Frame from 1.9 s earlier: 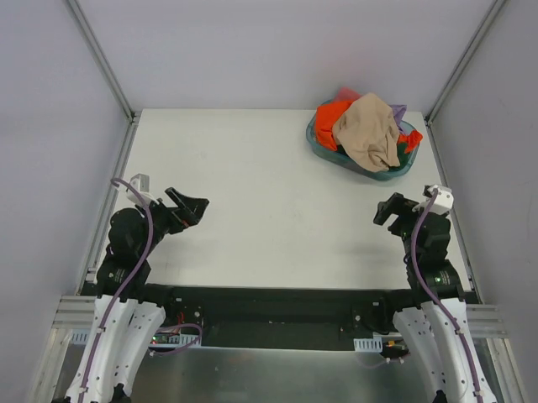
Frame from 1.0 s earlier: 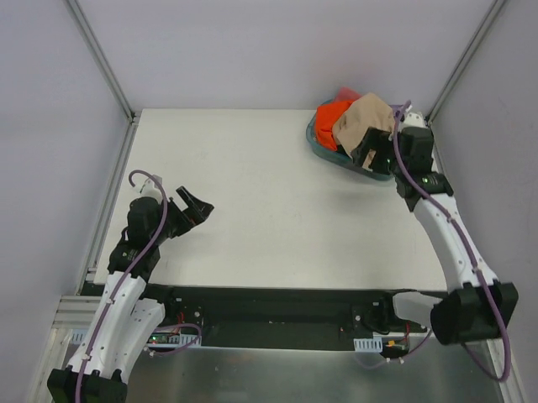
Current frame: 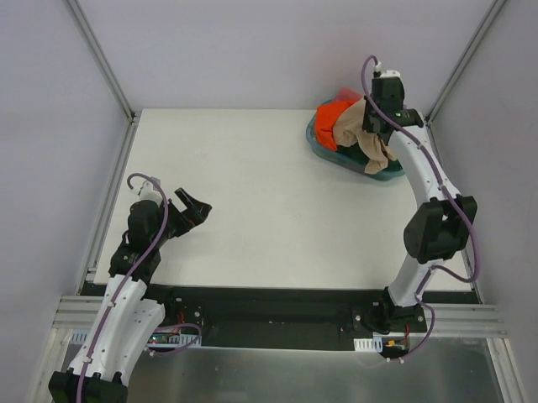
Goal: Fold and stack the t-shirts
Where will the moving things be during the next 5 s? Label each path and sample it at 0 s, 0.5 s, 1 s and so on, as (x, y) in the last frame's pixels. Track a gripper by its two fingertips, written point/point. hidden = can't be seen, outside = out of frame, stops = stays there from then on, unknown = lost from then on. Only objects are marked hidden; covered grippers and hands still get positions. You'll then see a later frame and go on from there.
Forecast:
tan t-shirt: (367, 132) (348, 121) (294, 150) (281, 202) (294, 216) (297, 216) (298, 215) (293, 204) (273, 212) (270, 219) (271, 222)
robot's left gripper: (187, 217)/(209, 205) (187, 218)/(209, 206) (187, 217)/(208, 205) (182, 226)/(204, 210) (208, 237)/(226, 224) (235, 234)/(236, 233) (231, 221)/(232, 220) (218, 191)/(219, 190) (164, 150)/(164, 150) (176, 140)/(180, 137) (176, 183)/(201, 166)
robot's right gripper: (373, 124)/(373, 124) (380, 45)/(380, 45) (305, 63)/(305, 63) (313, 173)/(320, 172) (346, 210)/(376, 214) (349, 233)/(379, 237) (344, 247)/(370, 251) (358, 213)/(358, 213) (399, 205)/(399, 204) (354, 207)/(356, 207) (349, 216)/(379, 221)

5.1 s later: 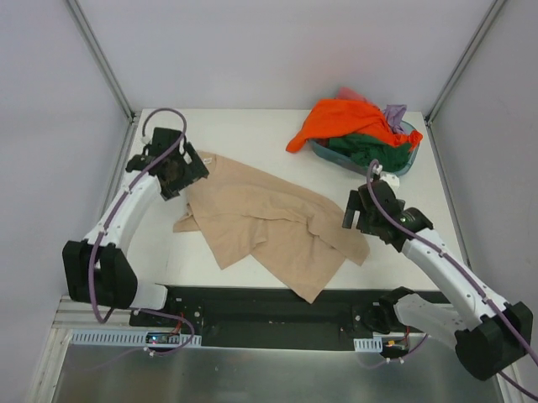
tan t-shirt: (271, 222) (271, 222) (270, 211) stops
robot's left gripper: (180, 192)/(206, 176) (217, 234)/(242, 225) (210, 215)/(235, 203) (202, 237)/(227, 226) (205, 250)/(217, 244) (211, 246)/(213, 245) (213, 241)/(213, 240) (207, 227)/(208, 226) (206, 228)/(207, 227) (206, 228)/(207, 227) (201, 227)/(202, 227)
robot's right gripper: (350, 220)/(380, 226) (328, 243)/(353, 249) (335, 224)/(361, 232) (357, 224)/(384, 235) (359, 231)/(386, 241) (360, 233)/(387, 243) (361, 233)/(388, 243) (356, 240)/(378, 249) (356, 246)/(367, 250) (357, 240)/(364, 243) (359, 238)/(359, 238)

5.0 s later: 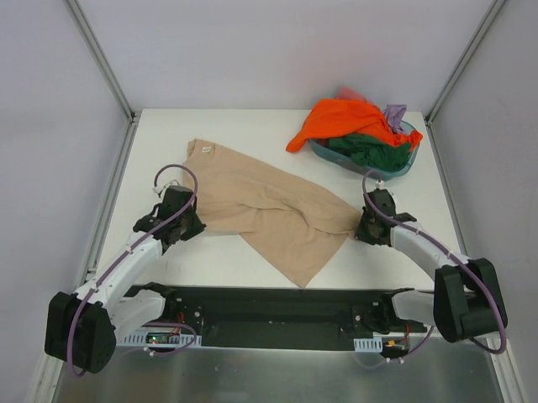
tan t-shirt: (269, 207) (277, 211) (253, 185) (183, 226) (268, 223) (277, 216) (278, 216) (277, 222) (277, 225) stops
robot's left gripper: (201, 227)/(202, 227) (183, 168)/(184, 168) (96, 107)/(97, 106) outside (177, 46)/(178, 46) (215, 130)/(215, 130) (213, 141)/(214, 141) (197, 153)/(198, 153) (196, 179)/(197, 178) (196, 199)/(197, 199) (197, 211)/(198, 211)
robot's right gripper: (360, 237)/(360, 237) (376, 182)/(376, 182) (420, 148)/(420, 148) (488, 173)/(488, 173) (399, 132)/(399, 132) (371, 170)/(371, 170) (370, 165)/(370, 165) (380, 163)/(380, 163) (383, 167)/(383, 167) (385, 172)/(385, 172) (383, 185)/(383, 185)

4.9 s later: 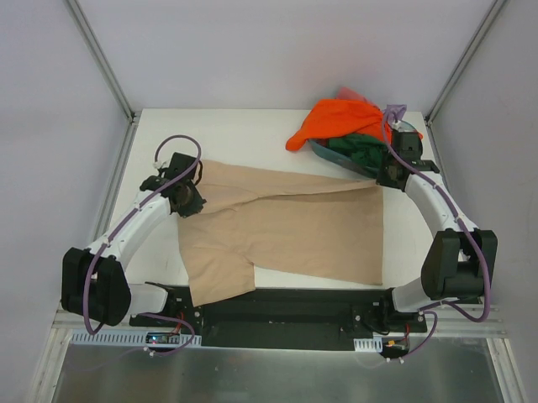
robot's left gripper: (197, 210)/(198, 209) (201, 206)/(202, 206) (206, 177)/(207, 177) (209, 180)/(210, 180) (210, 181)/(210, 180) (209, 183)/(210, 182) (206, 191)/(206, 190) (206, 218)/(206, 217) (196, 231)/(206, 224) (197, 211)/(221, 194) (206, 209)/(229, 194)
robot's right gripper: (383, 182)/(383, 182) (371, 197)/(388, 201) (288, 200)/(305, 195) (228, 207)/(239, 201) (228, 208)/(238, 201) (238, 201)/(238, 201) (240, 203)/(240, 203) (248, 217)/(248, 217) (252, 228)/(263, 218) (308, 203)/(335, 201) (331, 211)/(357, 214)

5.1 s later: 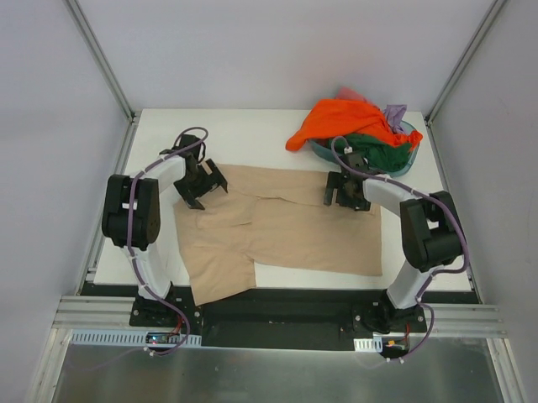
tan t-shirt: (274, 223) (271, 216) (270, 216) (270, 216) (270, 216) (270, 216) (270, 215) (270, 215) (270, 215) (270, 214) (270, 211)
robot's left gripper: (203, 207)/(225, 191) (198, 199)/(220, 183) (193, 254)/(220, 241) (194, 289)/(215, 279) (206, 286)/(216, 281) (214, 281)/(215, 280) (210, 273)/(211, 273) (212, 272)/(213, 272) (212, 272)/(213, 272) (211, 270)/(212, 270) (215, 252)/(216, 251)
robot's right gripper: (329, 204)/(355, 208) (327, 196)/(352, 201) (334, 216)/(360, 222) (333, 215)/(358, 221) (333, 216)/(358, 221) (335, 216)/(361, 221) (351, 237)/(378, 247) (357, 256)/(375, 267) (360, 259)/(372, 267) (363, 262)/(366, 264) (364, 252)/(365, 252)

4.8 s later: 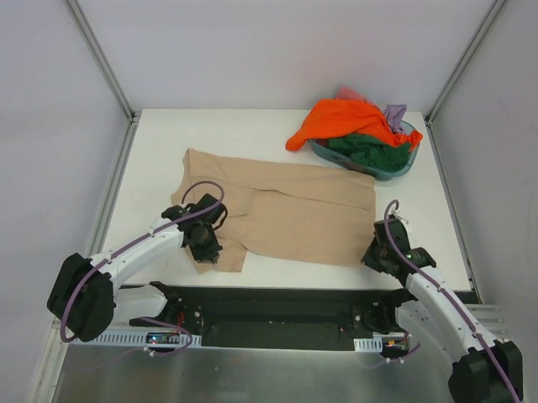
tan t-shirt: (270, 212) (271, 207) (272, 200) (272, 195) stops
robot's left gripper: (214, 260)/(215, 260) (216, 235)/(217, 235) (216, 208)/(217, 208) (221, 182)/(222, 182) (215, 170)/(216, 170) (206, 171)/(226, 165) (215, 189)/(241, 179) (233, 191)/(256, 180) (239, 175)/(261, 162) (230, 157)/(253, 145) (216, 190)/(238, 177)
robot's right gripper: (364, 260)/(365, 260) (365, 244)/(366, 244) (369, 228)/(370, 228) (368, 212)/(369, 212) (369, 208)/(369, 208) (362, 198)/(381, 205) (342, 203)/(367, 211) (338, 199)/(362, 206) (351, 190)/(377, 198) (344, 194)/(370, 201) (307, 208)/(330, 212)

